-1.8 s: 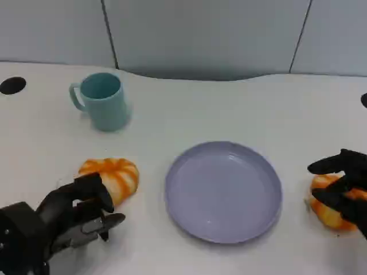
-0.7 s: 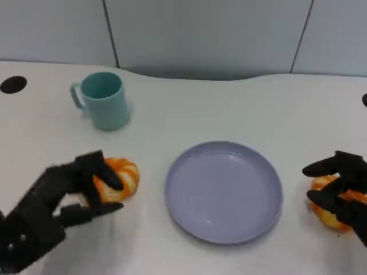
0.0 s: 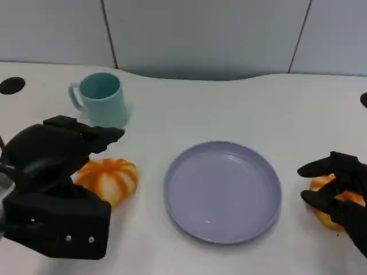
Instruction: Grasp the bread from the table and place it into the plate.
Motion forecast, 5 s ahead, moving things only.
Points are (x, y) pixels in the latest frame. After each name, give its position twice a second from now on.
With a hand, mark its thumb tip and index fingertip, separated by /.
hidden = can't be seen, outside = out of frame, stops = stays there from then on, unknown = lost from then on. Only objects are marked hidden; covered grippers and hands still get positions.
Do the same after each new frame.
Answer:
orange striped ring bread: (107, 183) (107, 183) (107, 183) (107, 183) (107, 183) (108, 179) (108, 176) (107, 172) (113, 164) (124, 140) (168, 140)
left robot hand: (102, 204)/(124, 132) (110, 189)/(120, 129) (111, 195)/(118, 143) (101, 204)/(113, 153) (96, 212)/(112, 159) (96, 209)/(111, 159) (97, 201)/(111, 163) (100, 194)/(107, 160) (106, 186)/(112, 154) (116, 170)/(124, 129) (151, 170)/(169, 129)
right robot hand: (302, 194)/(298, 172) (300, 196)/(296, 173) (302, 195)/(297, 171) (304, 195)/(299, 169) (306, 196)/(300, 168) (307, 197)/(301, 169) (308, 198)/(302, 171) (309, 198)/(303, 171) (309, 197)/(302, 170) (308, 196)/(302, 169) (306, 196)/(300, 168)

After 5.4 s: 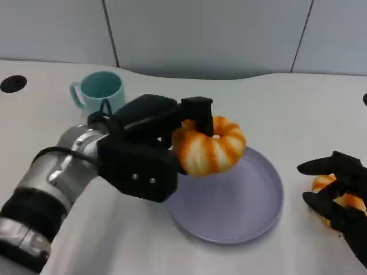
orange striped ring bread: (209, 146) (209, 160) (216, 162) (228, 148) (233, 135) (237, 157) (240, 188) stops
left robot hand: (185, 173)/(210, 135) (184, 179)/(214, 150) (180, 188)/(221, 156) (175, 193)/(230, 146) (175, 176)/(232, 128) (171, 173)/(219, 134) (166, 175)/(203, 146) (137, 171)/(166, 134) (119, 177)/(117, 161) (114, 191)/(101, 184) (113, 207)/(98, 203)
right robot hand: (303, 195)/(298, 168) (300, 195)/(295, 168) (298, 194)/(294, 167) (297, 192)/(294, 166) (297, 191)/(294, 165) (297, 191)/(294, 164) (298, 190)/(294, 164) (301, 192)/(297, 165) (305, 198)/(300, 172) (307, 199)/(302, 173) (308, 195)/(304, 171)

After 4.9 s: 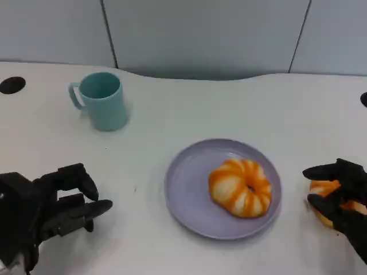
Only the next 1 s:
left robot hand: (111, 203)/(96, 199) (118, 223)/(106, 215) (119, 216)/(106, 210)
right robot hand: (309, 197)/(304, 172) (308, 185)/(303, 163) (309, 187)/(303, 165)

